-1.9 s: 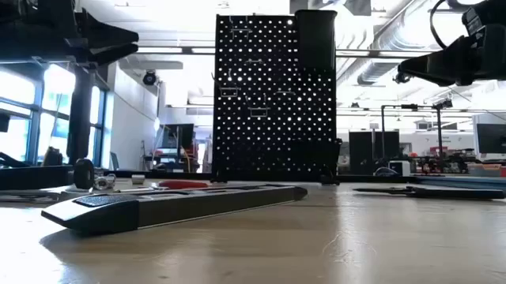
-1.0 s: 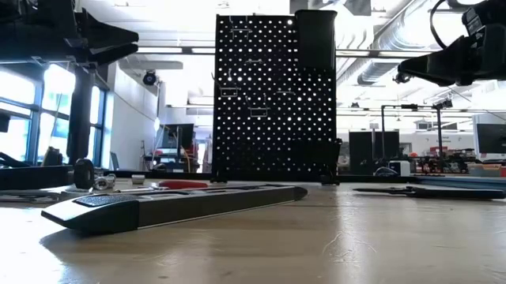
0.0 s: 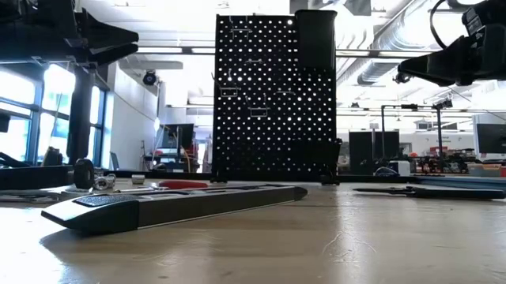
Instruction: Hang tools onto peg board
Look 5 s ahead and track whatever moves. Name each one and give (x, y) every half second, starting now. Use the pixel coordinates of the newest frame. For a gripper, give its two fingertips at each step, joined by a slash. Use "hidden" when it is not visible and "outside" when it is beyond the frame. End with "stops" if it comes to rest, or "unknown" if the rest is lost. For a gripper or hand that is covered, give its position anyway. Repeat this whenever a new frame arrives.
robot's left gripper: (139, 47)/(139, 37) (139, 47)/(139, 37) (139, 47)/(139, 37) (139, 47)/(139, 37) (139, 47)/(139, 37) (139, 47)/(139, 37) (139, 36)/(131, 21) outside outside outside (165, 55)/(161, 44)

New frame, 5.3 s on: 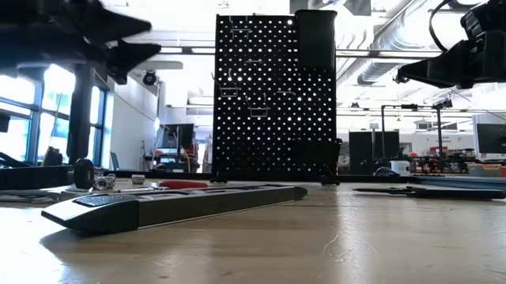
small metal socket: (138, 179) (138, 179) (138, 179) (138, 179) (138, 179) (141, 178) (158, 171) (174, 165) (212, 154) (263, 141) (315, 127)
robot's left gripper: (161, 46)/(152, 26) (183, 31)/(180, 17) (179, 111)/(184, 110) (152, 157)/(157, 157) (135, 171)/(135, 170) (140, 172)/(136, 176) (139, 186)/(136, 187) (153, 181)/(152, 181) (232, 126)/(232, 126) (295, 129)/(297, 130) (327, 110)/(329, 113)

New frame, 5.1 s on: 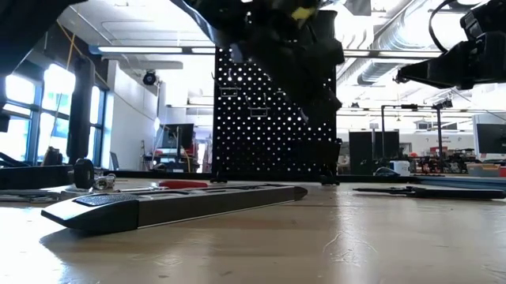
small metal socket: (325, 125) (324, 125) (336, 105) (346, 82) (348, 56) (342, 48) (336, 41) (334, 42) (331, 44) (329, 53) (325, 65)
robot's left gripper: (328, 112)/(330, 115) (324, 120)/(325, 122) (331, 84)/(333, 85) (347, 74)/(349, 72) (350, 55)/(352, 50) (348, 45)/(350, 39) (349, 35)/(351, 29) (346, 39)/(347, 34) (343, 41)/(344, 36) (342, 44)/(343, 38) (316, 62)/(320, 54)
robot's right gripper: (400, 79)/(397, 81) (400, 79)/(397, 81) (400, 79)/(397, 80) (401, 66)/(398, 70) (412, 45)/(402, 48) (382, 44)/(366, 39) (327, 47)/(323, 39) (329, 46)/(327, 40) (329, 51)/(328, 47) (330, 58)/(329, 53) (333, 72)/(333, 67)

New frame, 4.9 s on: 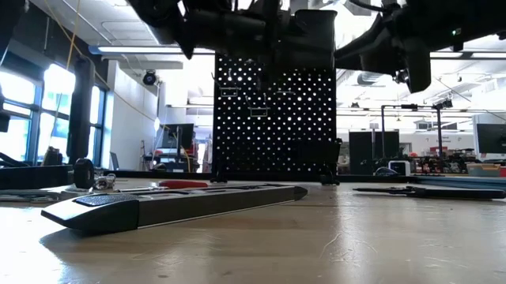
small metal socket: (327, 60) (319, 87) (315, 111) (312, 122) (311, 123) hidden hidden hidden hidden hidden hidden
gray and black torpedo level: (180, 207) (180, 207) (180, 207) (180, 207) (180, 207) (180, 207) (180, 207) (180, 207) (241, 202) (247, 199) (252, 195)
robot's left gripper: (324, 58)/(327, 49) (284, 85)/(287, 81) (263, 102)/(264, 100) (248, 121)/(248, 121) (250, 120)/(249, 120) (247, 118)/(246, 116) (235, 107)/(236, 93) (217, 178)/(223, 173) (245, 201)/(256, 217) (262, 182)/(268, 195) (274, 162)/(280, 172)
robot's right gripper: (334, 71)/(334, 65) (323, 99)/(323, 94) (309, 119)/(310, 117) (305, 122)/(308, 120) (302, 131)/(306, 128) (298, 126)/(303, 124) (293, 121)/(294, 118) (297, 109)/(293, 108) (299, 110)/(295, 111) (333, 162)/(325, 159) (419, 165)/(409, 168)

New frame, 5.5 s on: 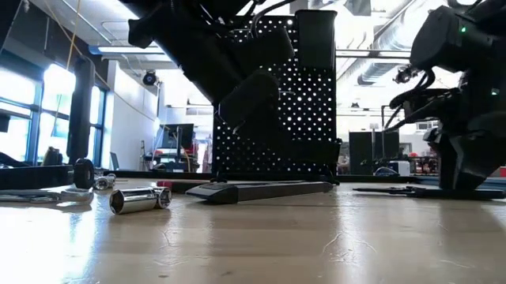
black scissors: (433, 192) (432, 179) (423, 159) (385, 114) (347, 69) (308, 31) (270, 22) (247, 18) (237, 14) stops
robot's left gripper: (285, 147)/(293, 153) (296, 138)/(308, 140) (323, 111)/(338, 101) (321, 78)/(336, 65) (241, 21)/(252, 17) (180, 25)/(189, 19) (204, 20)/(211, 11) (203, 36)/(210, 30) (205, 22)/(211, 12) (224, 19)/(229, 7) (236, 18)/(242, 8)
robot's right gripper: (460, 211)/(446, 205) (454, 213)/(451, 212) (435, 165)/(432, 165) (423, 127)/(421, 126) (374, 78)/(374, 78) (315, 46)/(316, 46) (281, 34)/(283, 34) (254, 36)/(257, 35) (244, 25)/(248, 25) stops

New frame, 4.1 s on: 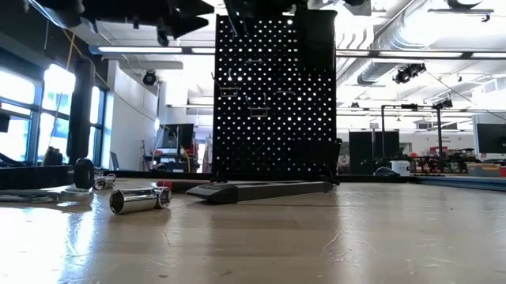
black scissors: (236, 12) (236, 12) (236, 12) (233, 11) (231, 9) (232, 23) (232, 32) (232, 27) (232, 27) (229, 29) (233, 34)
robot's left gripper: (210, 22)/(215, 11) (228, 22)/(234, 10) (237, 16)/(242, 9) (241, 12)/(241, 11) (231, 8)/(232, 7) (225, 22)/(226, 21) (233, 36)/(233, 35) (232, 29)/(233, 29) (231, 31)/(231, 30) (228, 35)/(229, 34) (234, 42)/(234, 42)
robot's right gripper: (243, 22)/(246, 22) (243, 22)/(246, 22) (243, 25)/(246, 25) (245, 27)/(250, 27) (252, 27)/(262, 24) (258, 32)/(267, 25) (262, 37)/(271, 30) (264, 42)/(273, 35) stops

